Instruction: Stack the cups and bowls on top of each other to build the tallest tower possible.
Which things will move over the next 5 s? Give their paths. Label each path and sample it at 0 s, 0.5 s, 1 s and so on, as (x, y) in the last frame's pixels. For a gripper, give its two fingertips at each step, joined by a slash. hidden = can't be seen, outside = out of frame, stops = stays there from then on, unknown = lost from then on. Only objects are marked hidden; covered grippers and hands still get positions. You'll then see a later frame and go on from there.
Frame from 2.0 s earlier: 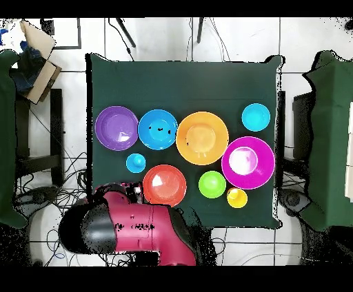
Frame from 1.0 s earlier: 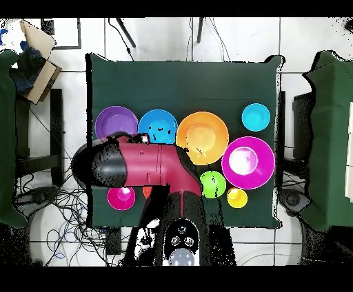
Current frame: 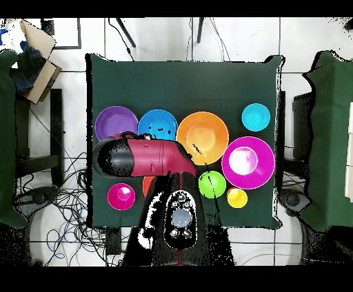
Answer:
gripper: (135, 137)/(147, 136) (138, 135)/(150, 134) (137, 127)/(150, 126) (137, 100)/(150, 100) (137, 86)/(150, 85) (140, 79)/(153, 78) (163, 73)/(177, 73) (186, 73)/(200, 72) (208, 71)/(221, 70) (242, 60)/(256, 60) (246, 52)/(260, 53)

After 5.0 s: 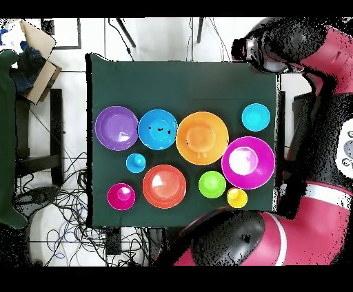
gripper: (247, 52)/(260, 52) (244, 55)/(257, 55) (245, 54)/(258, 54) (240, 56)/(253, 56) (236, 66)/(249, 66) (236, 72)/(248, 72) (227, 75)/(239, 75) (224, 79)/(235, 79) (223, 79)/(234, 79) (225, 76)/(236, 76) (238, 81)/(249, 82)

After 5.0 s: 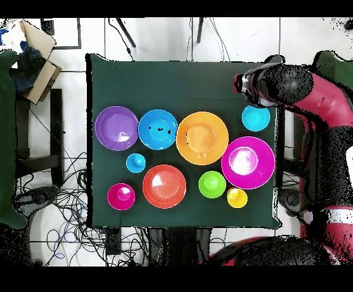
gripper: (239, 82)/(250, 83) (246, 95)/(257, 96) (241, 97)/(252, 97) (238, 95)/(249, 95) (231, 94)/(242, 93) (222, 101)/(233, 101) (217, 110)/(227, 109) (220, 116)/(230, 116) (223, 125)/(234, 125) (225, 130)/(235, 130) (227, 131)/(237, 131)

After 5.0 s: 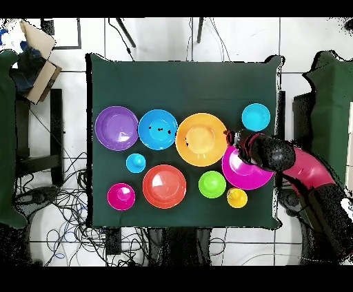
gripper: (227, 131)/(237, 131) (225, 128)/(235, 128) (223, 126)/(233, 126) (226, 129)/(236, 128) (232, 126)/(243, 125) (244, 116)/(255, 114) (254, 111)/(265, 108) (244, 111)/(255, 109) (242, 117)/(242, 117) (243, 119)/(244, 119) (243, 115)/(253, 113)

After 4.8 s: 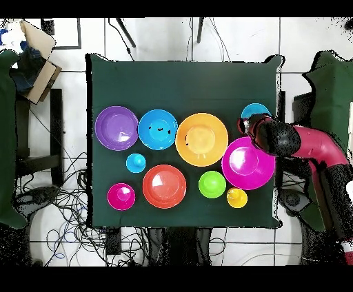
small turquoise bowl: (255, 117) (255, 117) (256, 117) (252, 116) (248, 116) (254, 116) (257, 117) (259, 118) (263, 120) stops
gripper: (241, 117)/(251, 115) (243, 115)/(254, 113) (233, 116)/(243, 113) (226, 116)/(235, 113) (222, 116)/(231, 114) (225, 116)/(235, 114) (229, 115)/(239, 113) (230, 114)/(240, 112) (235, 112)/(245, 110) (240, 110)/(250, 108) (236, 108)/(247, 106)

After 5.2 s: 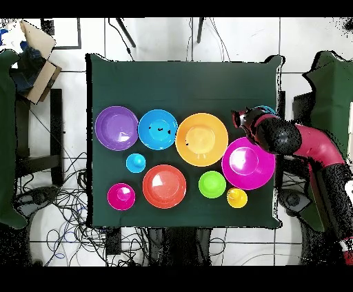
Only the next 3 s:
gripper: (234, 109)/(244, 107) (235, 111)/(245, 110) (241, 111)/(250, 110) (233, 113)/(242, 111) (218, 117)/(227, 115) (220, 117)/(229, 115) (232, 112)/(242, 109)

